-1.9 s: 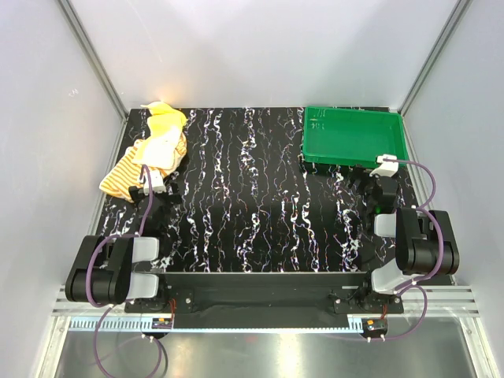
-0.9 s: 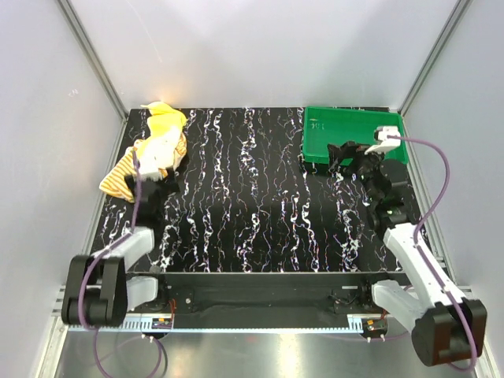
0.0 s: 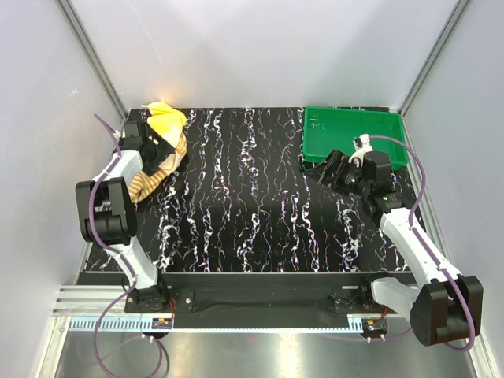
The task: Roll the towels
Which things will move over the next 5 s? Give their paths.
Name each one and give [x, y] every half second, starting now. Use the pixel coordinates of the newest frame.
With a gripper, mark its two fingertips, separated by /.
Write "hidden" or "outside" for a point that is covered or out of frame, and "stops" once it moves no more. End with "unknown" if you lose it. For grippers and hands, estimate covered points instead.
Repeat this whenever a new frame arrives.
yellow towel: [161, 135] [161, 133] [161, 130] [161, 132] [161, 130] [162, 128] [190, 183] [214, 229] stops
robot's left gripper: [159, 168]/[173, 152] [168, 168]/[172, 163] [159, 139]/[161, 136] [155, 146]/[172, 131] [161, 164]/[175, 154] [165, 120]/[166, 120] [166, 107]/[169, 106] [172, 217]/[191, 207] [171, 225]/[188, 212] stops
robot's right gripper: [306, 173]/[323, 181] [305, 177]/[323, 184] [305, 179]/[323, 186] [308, 182]/[327, 189] [307, 186]/[325, 194] [307, 188]/[325, 196] [318, 180]/[338, 189] [294, 214]/[313, 222] [275, 229]/[296, 236] [255, 201]/[273, 205] [249, 210]/[249, 210]

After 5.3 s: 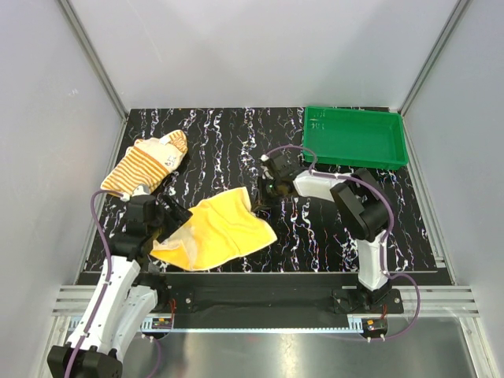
yellow towel: [215, 231] [223, 231] [223, 231] [220, 232] [242, 225] [267, 218] stops
robot's left gripper: [174, 226]/[190, 213] [178, 226]/[193, 213] [174, 219]/[191, 207] [165, 215]/[185, 204] [164, 213]/[186, 205] [167, 213]/[189, 205] [190, 217]/[211, 211] [207, 215]/[227, 209] [218, 208]/[226, 205] [222, 204]/[222, 204] [220, 200]/[220, 200]
robot's right gripper: [254, 210]/[254, 210] [306, 203]/[306, 203] [262, 200]/[281, 201] [246, 193]/[263, 191] [256, 193]/[256, 193] [317, 193]/[317, 193] [313, 199]/[337, 200] [302, 210]/[325, 216] [300, 239]/[323, 250] [306, 253]/[322, 262] [308, 258]/[310, 258]

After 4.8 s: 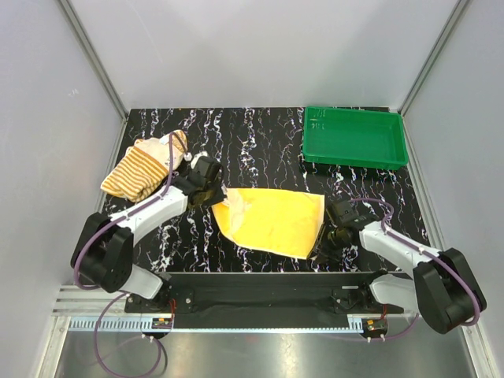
yellow towel: [271, 220] [269, 217] [272, 198] [275, 186] [268, 220] stops
robot's left gripper: [221, 198]/[221, 198] [217, 200]/[217, 200] [214, 140]/[214, 140] [208, 202]/[209, 201] [194, 230]/[213, 221] [192, 248]/[206, 238] [193, 257]/[201, 250] [196, 254]/[196, 254] [193, 248]/[193, 248] [195, 245]/[195, 245] [196, 243]/[196, 243]
robot's right gripper: [308, 257]/[314, 261] [311, 246]/[311, 246] [335, 160]/[335, 160] [338, 212]/[338, 212] [323, 207]/[342, 224] [318, 211]/[338, 227] [315, 213]/[336, 228] [316, 213]/[336, 229] [324, 232]/[340, 250] [331, 247]/[338, 254] [331, 249]/[339, 256]

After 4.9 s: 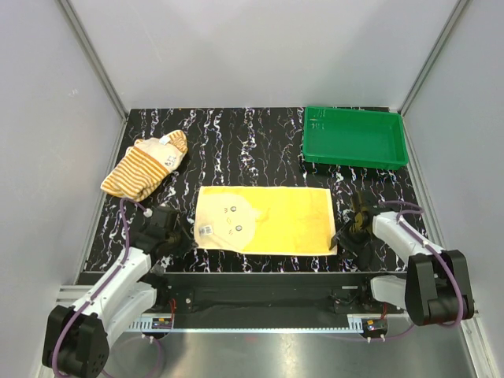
yellow towel: [265, 220] [265, 220] [266, 216] [267, 208] [265, 203] [265, 200] [265, 200] [265, 200] [265, 200] [265, 200] [269, 201]
robot's left gripper: [196, 244]/[196, 244] [197, 242]/[197, 242] [196, 240]/[196, 240] [194, 215]/[194, 215] [195, 199]/[195, 199] [197, 192]/[197, 192] [194, 188]/[203, 182] [182, 179]/[202, 166] [199, 193]/[222, 184] [198, 195]/[221, 186] [195, 202]/[218, 193]
robot's right gripper: [331, 249]/[340, 257] [334, 252]/[334, 252] [337, 236]/[337, 236] [335, 224]/[335, 224] [333, 200]/[333, 200] [331, 191]/[331, 191] [328, 185]/[340, 193] [342, 181]/[360, 193] [329, 208]/[340, 218] [328, 207]/[336, 214] [334, 211]/[334, 211]

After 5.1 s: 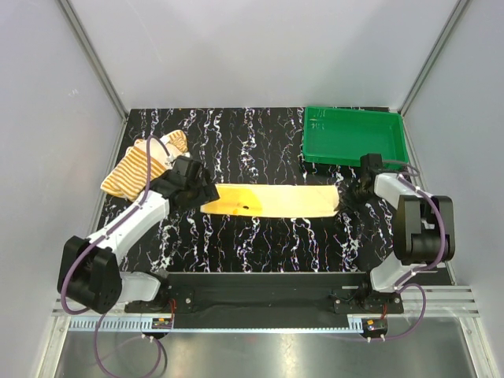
yellow towel: [270, 201] [264, 200] [257, 198] [250, 198] [244, 199] [241, 200] stops
robot's left gripper: [194, 205]/[217, 197] [188, 213]/[212, 205] [166, 210]/[191, 200] [170, 212]/[194, 203] [169, 211]/[193, 203] [168, 211]/[193, 203] [167, 211]/[192, 203] [165, 210]/[189, 201] [194, 188]/[212, 183] [207, 194]/[219, 192] [213, 196]/[219, 195]
robot's right gripper: [337, 210]/[337, 210] [321, 183]/[321, 183] [275, 178]/[275, 178] [246, 184]/[246, 184] [227, 190]/[227, 190] [217, 199]/[217, 199] [194, 210]/[219, 208] [231, 180]/[257, 181] [267, 202]/[288, 207] [262, 203]/[282, 209] [264, 209]/[284, 215]

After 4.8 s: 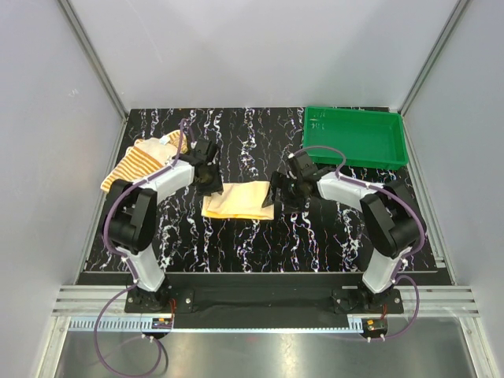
robot's left gripper: [211, 194]/[220, 192] [214, 195]/[216, 194] [207, 193]/[210, 192] [194, 200]/[212, 196] [208, 196]/[226, 195] [239, 205]/[257, 210] [255, 208]/[272, 216] [260, 211]/[274, 218] [262, 216]/[272, 220] [265, 217]/[266, 217] [266, 225]/[267, 226]
robot's right gripper: [264, 206]/[283, 212] [264, 209]/[283, 215] [263, 209]/[281, 215] [263, 208]/[282, 215] [268, 199]/[279, 203] [267, 203]/[273, 206] [292, 205]/[312, 214] [299, 208]/[320, 217] [300, 208]/[320, 217] [302, 209]/[322, 218] [310, 213]/[331, 222]

